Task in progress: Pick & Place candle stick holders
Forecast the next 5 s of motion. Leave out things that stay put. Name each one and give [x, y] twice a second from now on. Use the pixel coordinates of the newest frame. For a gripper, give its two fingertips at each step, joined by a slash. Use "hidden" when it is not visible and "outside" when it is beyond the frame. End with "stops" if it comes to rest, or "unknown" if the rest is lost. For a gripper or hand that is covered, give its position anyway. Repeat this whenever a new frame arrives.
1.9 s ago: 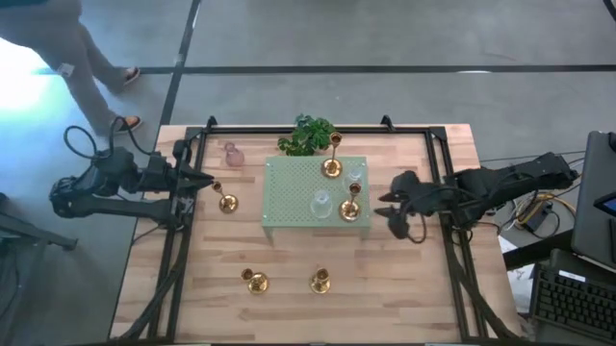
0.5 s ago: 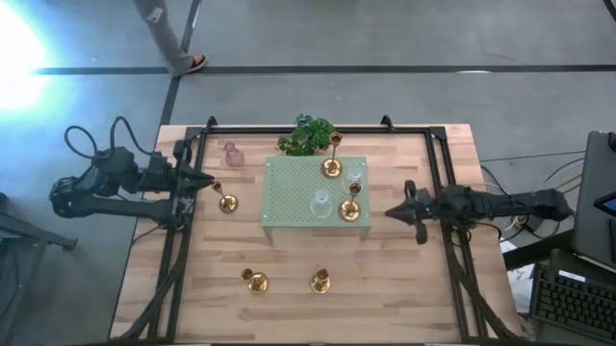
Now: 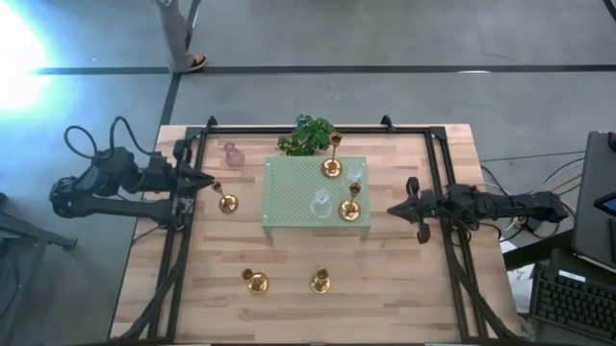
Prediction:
robot's left gripper: [216, 180]/[215, 184] [216, 180]/[215, 184] [216, 179]/[215, 183] [215, 179]/[214, 183] [217, 180]/[216, 183] [237, 169]/[237, 173] [260, 152]/[261, 155] [278, 160]/[281, 174] [298, 179]/[299, 196] [310, 183]/[310, 199] [318, 189]/[318, 205]

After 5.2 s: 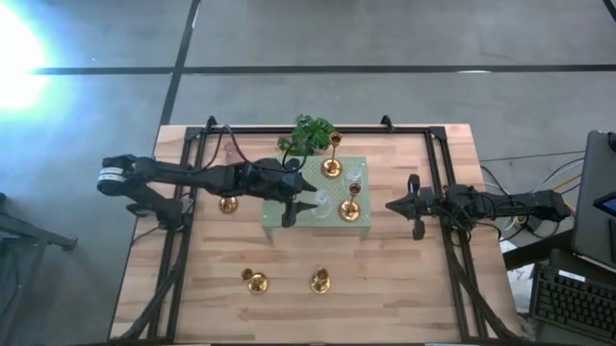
clear glass vase: [321, 204] [321, 204] [321, 204] [321, 204] [317, 198] [304, 193] [289, 188] [281, 185] stops
robot's left gripper: [321, 190]/[320, 206] [325, 191]/[324, 207] [330, 194]/[328, 209] [330, 195]/[329, 205] [327, 189]/[327, 198] [308, 178]/[309, 187] [285, 169]/[287, 177] [284, 172]/[286, 180] [285, 172]/[287, 182] [284, 167]/[287, 183] [260, 151]/[267, 170]

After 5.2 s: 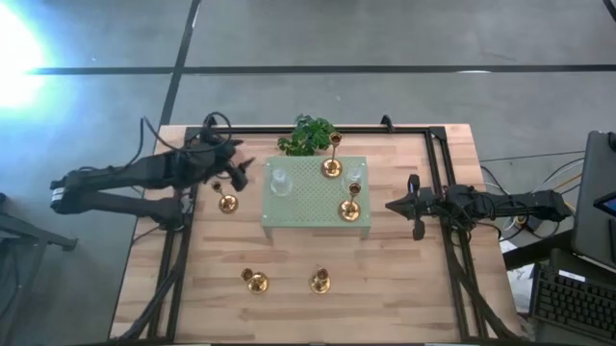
robot's left gripper: [245, 140]/[255, 158] [209, 131]/[227, 139] [223, 133]/[240, 140] [226, 143]/[241, 151] [227, 148]/[242, 156] [229, 142]/[243, 149] [232, 141]/[246, 148] [231, 140]/[241, 142] [235, 137]/[241, 139] [237, 135]/[243, 138] [231, 127]/[236, 132]

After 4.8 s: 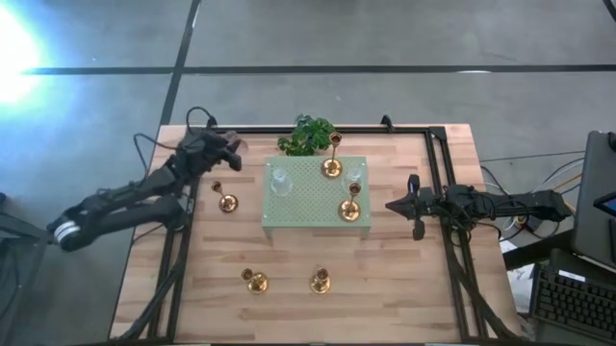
pink glass vase: [237, 145] [233, 141] [254, 181] [283, 199] [303, 202] [312, 202] [314, 204] stops
robot's left gripper: [236, 131]/[241, 134] [226, 127]/[230, 134] [247, 167]/[245, 176] [281, 189]/[279, 199] [307, 192]/[306, 202] [321, 193]/[320, 202] [326, 192]/[326, 201] [325, 196]/[324, 205] [324, 193]/[324, 204] [326, 190]/[325, 204] [320, 178]/[319, 198]

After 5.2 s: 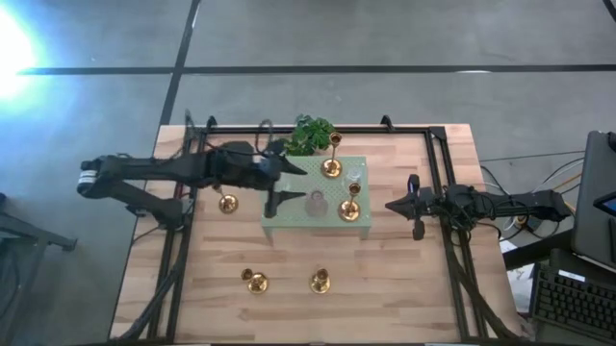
gold candlestick holder: [255, 281] [255, 281] [255, 281] [255, 281] [255, 281] [255, 281] [255, 281] [255, 281] [255, 279] [254, 275] [252, 239]
robot's left gripper: [308, 173]/[306, 193] [259, 156]/[263, 175] [245, 177]/[250, 193] [234, 210]/[236, 227] [224, 238]/[225, 255] [232, 267]/[232, 284] [243, 283]/[241, 301] [252, 279]/[250, 298] [257, 277]/[255, 293] [257, 279]/[257, 281] [243, 248]/[242, 250]

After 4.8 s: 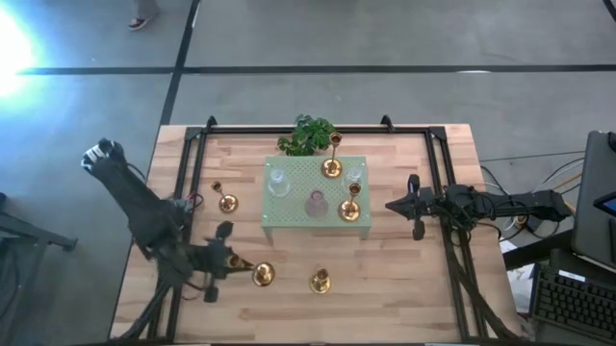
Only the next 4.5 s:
gold candlestick holder: [253, 270] [250, 191] [270, 143] [293, 127] [303, 138] [308, 147] [310, 153] stops
robot's left gripper: [251, 273]/[250, 274] [236, 192]/[237, 194] [256, 133]/[257, 135] [289, 116]/[289, 118] [304, 127]/[304, 129] [313, 142]/[313, 144] [312, 149]/[312, 151] [314, 147]/[314, 149] stops

